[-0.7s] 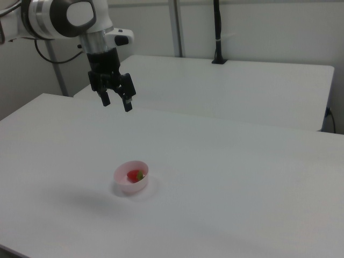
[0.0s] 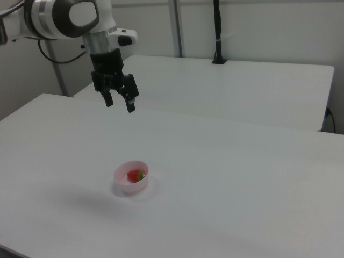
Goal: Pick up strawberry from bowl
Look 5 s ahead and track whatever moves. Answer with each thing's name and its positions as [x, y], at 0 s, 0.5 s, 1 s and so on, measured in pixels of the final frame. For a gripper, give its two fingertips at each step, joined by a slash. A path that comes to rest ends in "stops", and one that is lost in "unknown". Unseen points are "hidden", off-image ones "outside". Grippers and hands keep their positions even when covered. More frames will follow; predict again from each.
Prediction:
red strawberry: [135, 176] [135, 176] [135, 176] [135, 176] [135, 176] [135, 176] [135, 176] [135, 176] [136, 176] [137, 176] [142, 171]
gripper: [131, 111]/[112, 106] [131, 111]/[112, 106] [132, 114]/[113, 108] [136, 129]/[119, 123] [137, 147]/[125, 139] [136, 166]/[132, 155] [137, 174]/[137, 160] [136, 179]/[137, 167] [133, 183]/[133, 170] [134, 184]/[134, 174] [135, 182]/[135, 175]

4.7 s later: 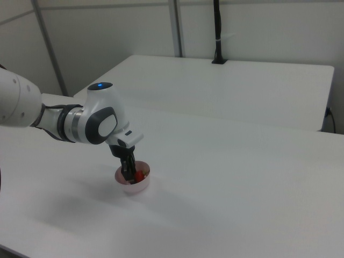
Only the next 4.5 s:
red strawberry: [138, 176] [146, 166] [154, 156] [162, 146] [178, 161] [191, 175] [197, 176] [202, 178] stops
gripper: [135, 184]/[135, 176] [133, 177]/[133, 169] [135, 156]/[133, 149] [160, 153]/[156, 148] [183, 170]/[178, 164] [189, 180]/[183, 173] [191, 173]/[182, 164] [169, 138]/[156, 129] [128, 112]/[109, 107] [105, 104]/[85, 100]

